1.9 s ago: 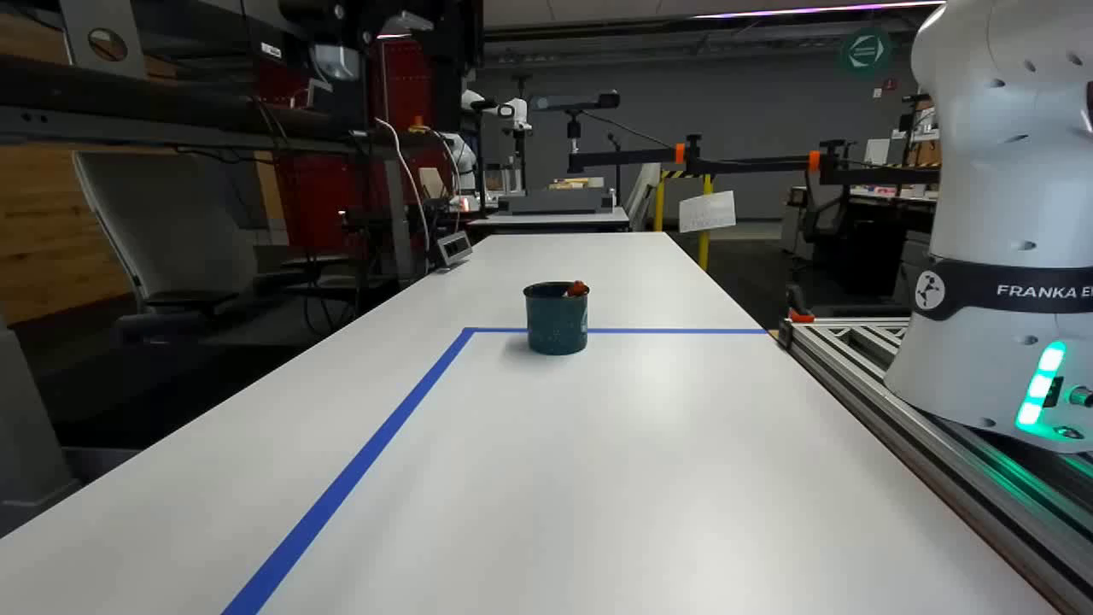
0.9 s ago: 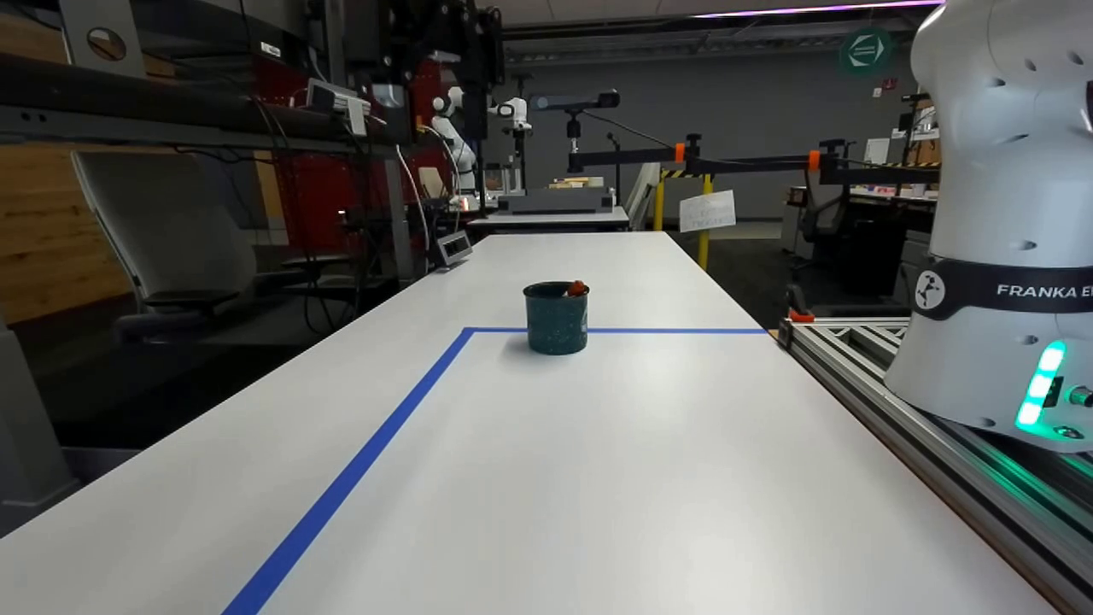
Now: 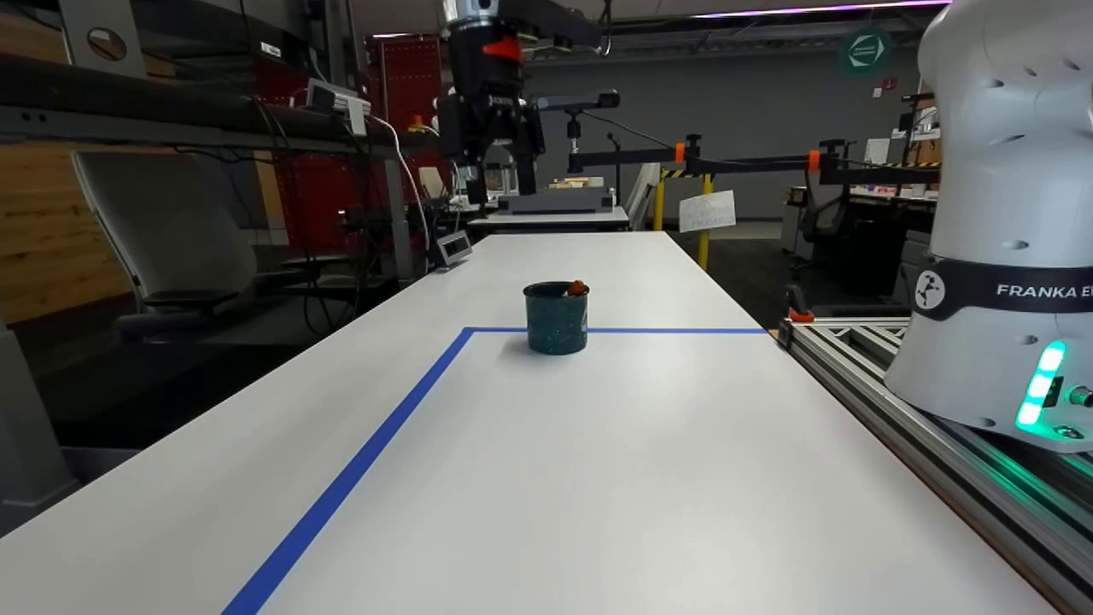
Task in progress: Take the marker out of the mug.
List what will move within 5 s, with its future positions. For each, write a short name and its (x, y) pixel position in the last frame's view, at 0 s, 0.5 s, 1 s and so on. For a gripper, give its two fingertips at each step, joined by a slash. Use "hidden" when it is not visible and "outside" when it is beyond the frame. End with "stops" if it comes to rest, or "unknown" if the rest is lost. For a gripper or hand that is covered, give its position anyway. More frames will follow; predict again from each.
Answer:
gripper: (526, 197)/(482, 206) (511, 247)/(467, 262) (534, 216)/(491, 242) (533, 214)/(490, 239) (548, 201)/(509, 227) (560, 230)/(518, 251) (561, 244)/(524, 265) (563, 252)/(532, 274) (567, 264)/(546, 281) (570, 265)/(553, 282) (572, 273)/(558, 290)

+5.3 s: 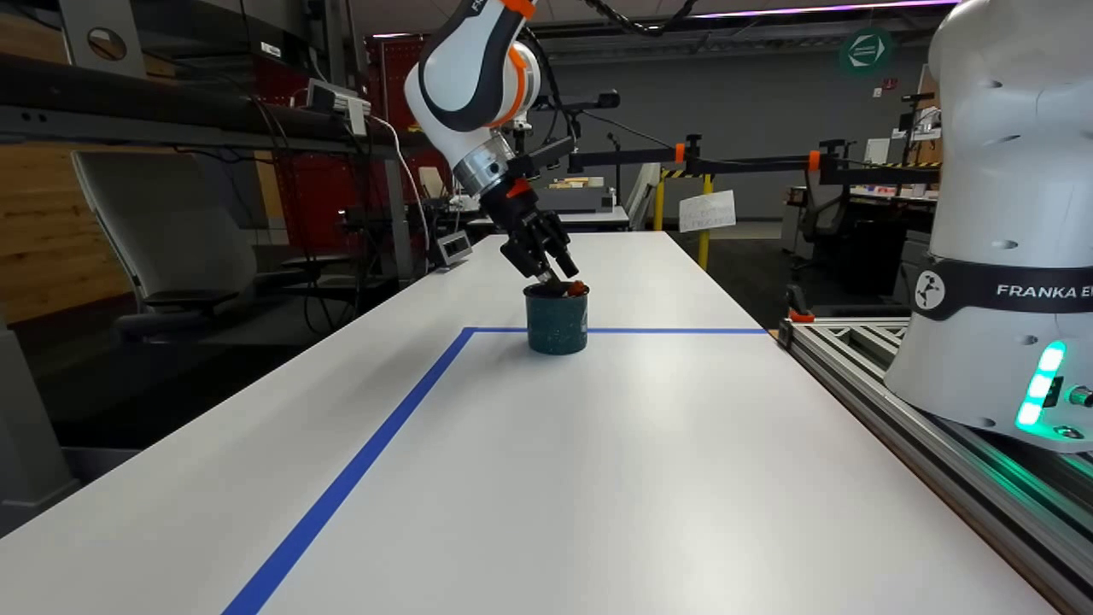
red and white marker: (560, 313) (560, 313) (561, 312) (563, 310) (566, 308) (568, 266) (573, 230) (575, 266) (581, 314) (585, 346) (584, 363)
gripper: (574, 275)/(561, 290) (577, 280)/(565, 294) (577, 284)/(567, 296) (581, 291)/(571, 303) (581, 297)/(577, 303) (584, 260)/(580, 265) (589, 216)/(585, 221) (594, 255)/(590, 259) (600, 312)/(597, 317) (607, 347)/(606, 351) (601, 365)/(601, 370)

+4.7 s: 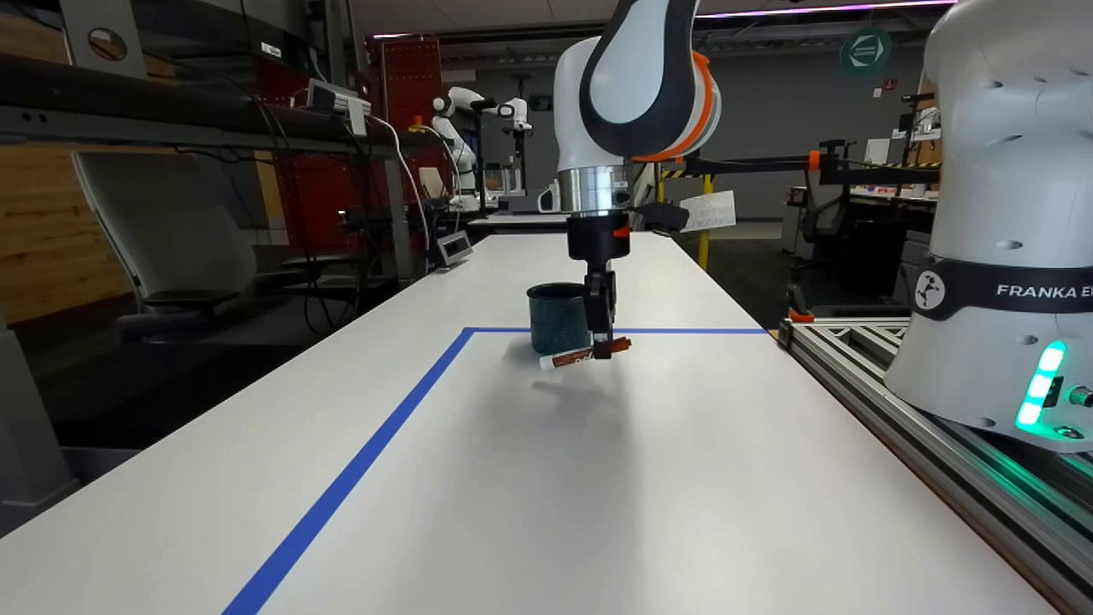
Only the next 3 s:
gripper: (605, 353)/(603, 358) (601, 369)/(601, 374) (605, 366)/(606, 380) (606, 336)/(607, 368) (619, 301)/(615, 338) (636, 257)/(626, 291) (633, 243)/(621, 275)

